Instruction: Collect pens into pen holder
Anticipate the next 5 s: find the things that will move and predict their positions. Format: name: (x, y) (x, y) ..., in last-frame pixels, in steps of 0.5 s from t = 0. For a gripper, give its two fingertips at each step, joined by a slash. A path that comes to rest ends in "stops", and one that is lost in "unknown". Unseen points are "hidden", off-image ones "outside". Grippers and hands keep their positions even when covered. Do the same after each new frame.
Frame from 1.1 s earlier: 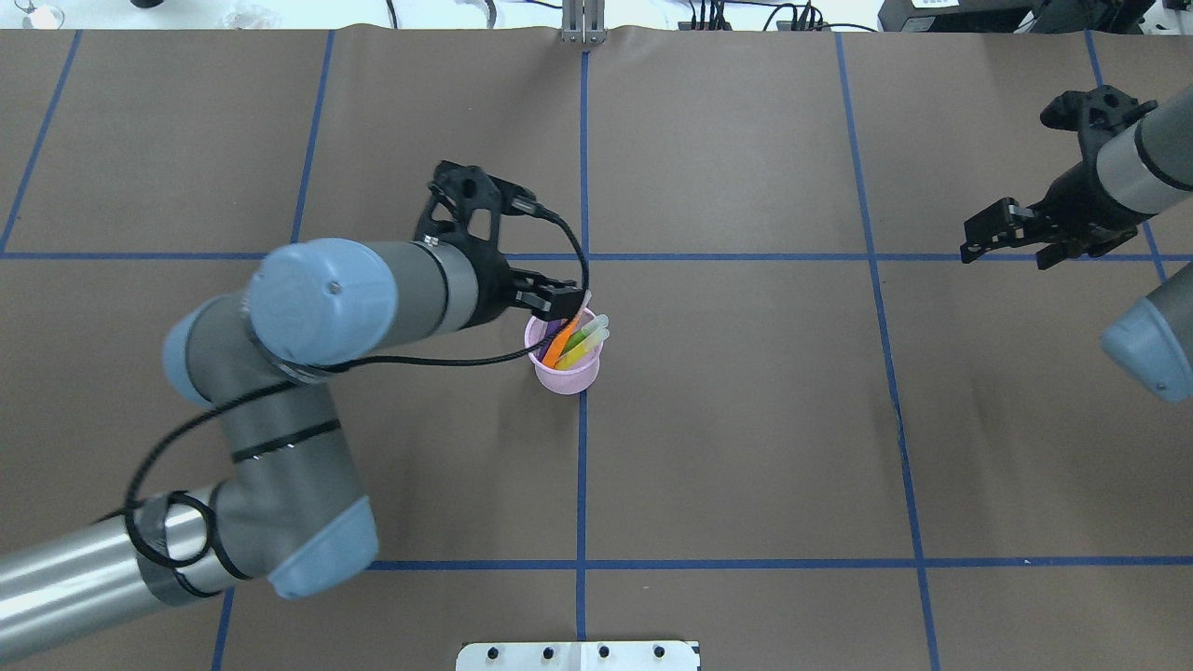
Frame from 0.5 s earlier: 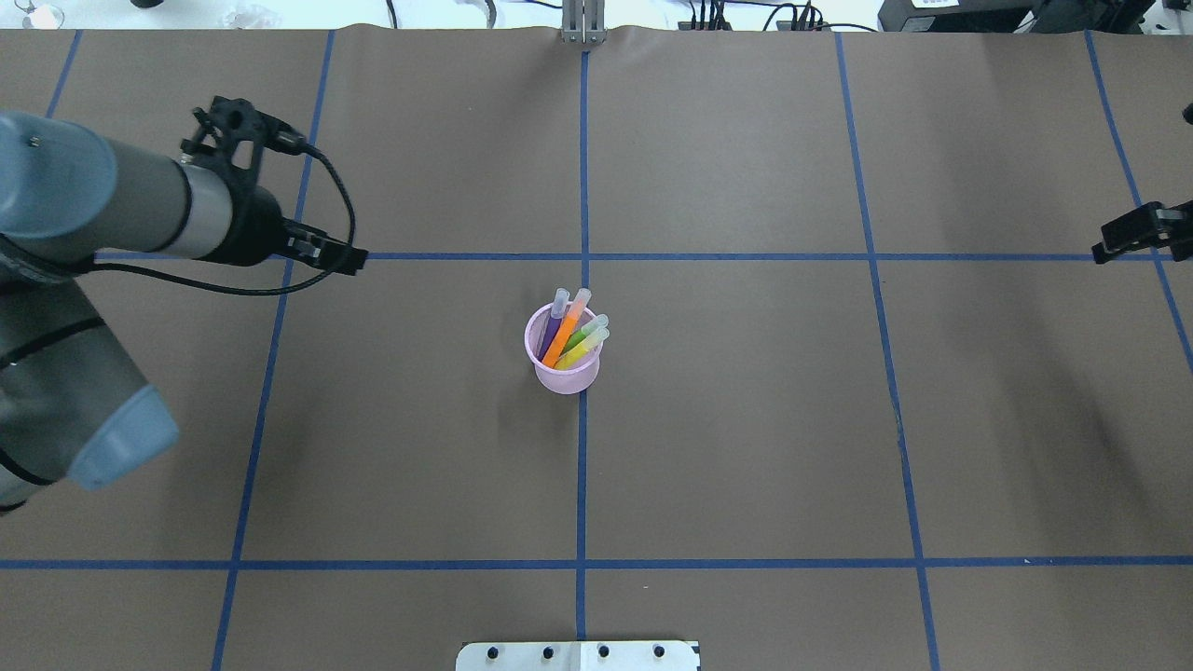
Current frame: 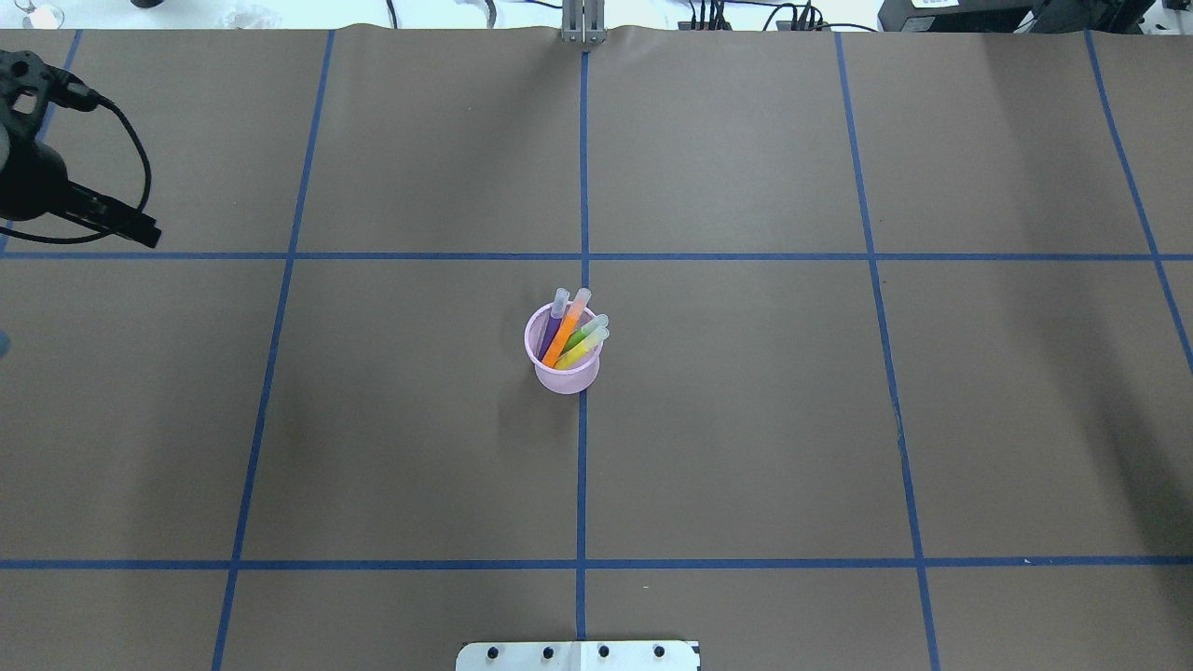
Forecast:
robot's left gripper: (83, 215)/(153, 240) outside outside outside outside outside outside outside outside outside outside

